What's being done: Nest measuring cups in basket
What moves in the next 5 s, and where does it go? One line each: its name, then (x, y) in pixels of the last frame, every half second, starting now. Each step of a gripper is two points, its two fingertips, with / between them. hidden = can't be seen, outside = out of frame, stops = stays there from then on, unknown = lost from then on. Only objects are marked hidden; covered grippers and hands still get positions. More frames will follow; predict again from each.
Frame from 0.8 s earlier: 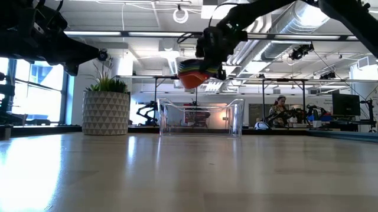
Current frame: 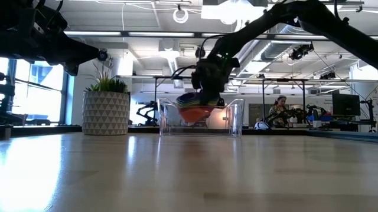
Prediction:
stack of colorful measuring cups: (197, 107) (196, 117) (196, 120) stops
robot's right gripper: (200, 106)/(200, 107) (201, 115)/(202, 117) (202, 118)/(203, 121) (202, 117)/(205, 123) (204, 113)/(209, 122) (203, 95)/(207, 104) (185, 52)/(189, 62) (160, 19)/(167, 31) (165, 3)/(170, 16) outside/(224, 10) (272, 29)/(270, 41)

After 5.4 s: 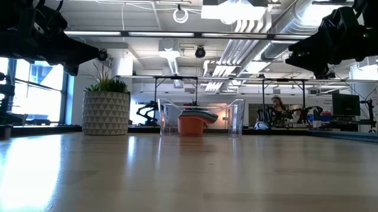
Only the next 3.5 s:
robot's right gripper: (287, 50)/(284, 61) (293, 57)/(287, 67) stops

